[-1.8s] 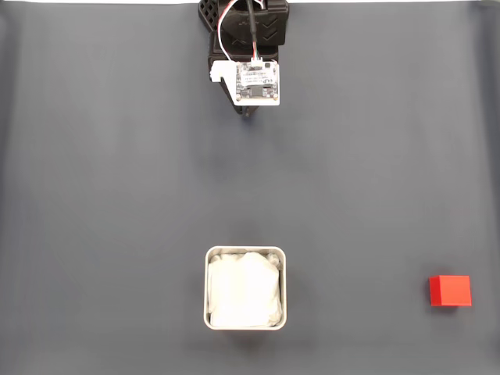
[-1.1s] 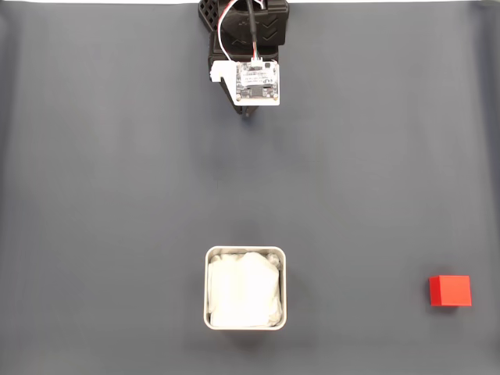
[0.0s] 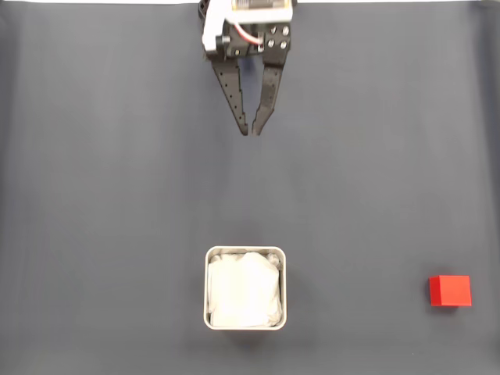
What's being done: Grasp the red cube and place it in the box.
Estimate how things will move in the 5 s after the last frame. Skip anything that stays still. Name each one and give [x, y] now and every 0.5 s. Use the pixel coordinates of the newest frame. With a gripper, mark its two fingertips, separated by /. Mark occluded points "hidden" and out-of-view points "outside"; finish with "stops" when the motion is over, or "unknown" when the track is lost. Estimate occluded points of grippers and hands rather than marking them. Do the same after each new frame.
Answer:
black robot gripper: [245, 134]/[255, 134] [257, 142]/[268, 142] [269, 149]/[280, 149] [296, 161]/[307, 160] [345, 166]/[372, 158] [370, 178]/[415, 155] [387, 198]/[440, 166] [400, 222]/[456, 185] [410, 246]/[466, 206] [417, 266]/[472, 227] [422, 278]/[474, 239]

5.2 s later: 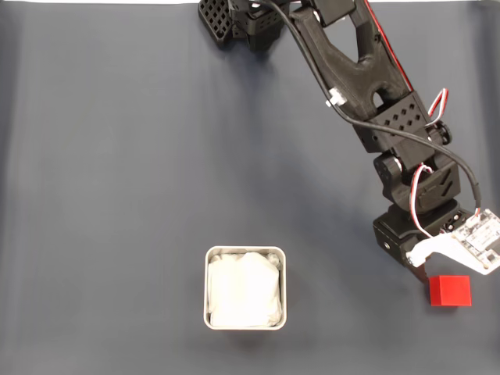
red cube: [450, 291] [450, 291] [450, 291] [453, 290] [462, 286] [465, 281] [464, 281] [463, 283] [461, 286] [467, 286] [459, 288]
black robot gripper: [426, 283]/[477, 245] [430, 291]/[479, 253] [431, 297]/[479, 259] [436, 304]/[482, 265] [451, 302]/[491, 262] [452, 295]/[479, 268] [444, 292]/[470, 267] [443, 292]/[470, 269] [442, 296]/[470, 273] [447, 297]/[476, 273] [437, 301]/[470, 276]

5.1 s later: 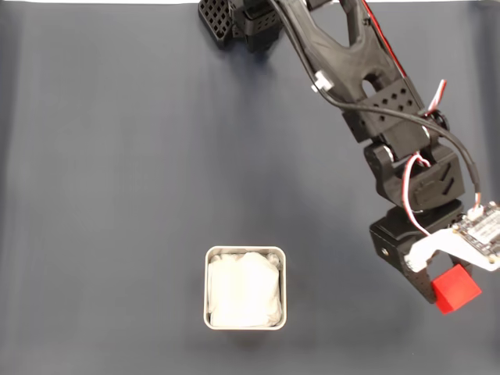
red cube: [456, 289] [412, 288] [364, 287] [315, 285] [274, 284] [263, 284] [252, 285] [250, 286] [251, 286] [245, 281] [243, 280]
black robot gripper: [434, 302]/[468, 277] [388, 299]/[429, 280] [341, 295]/[382, 284] [293, 291]/[336, 287] [253, 288]/[296, 291] [243, 289]/[285, 293] [232, 289]/[273, 294] [230, 290]/[278, 294] [230, 289]/[288, 291] [231, 289]/[320, 277] [231, 287]/[326, 270]

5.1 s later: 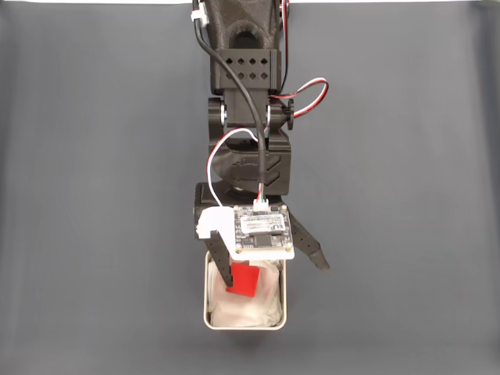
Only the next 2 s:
black robot gripper: [231, 286]/[326, 270] [230, 277]/[247, 280] [234, 214]/[247, 217] [239, 152]/[248, 154] [241, 114]/[248, 116]

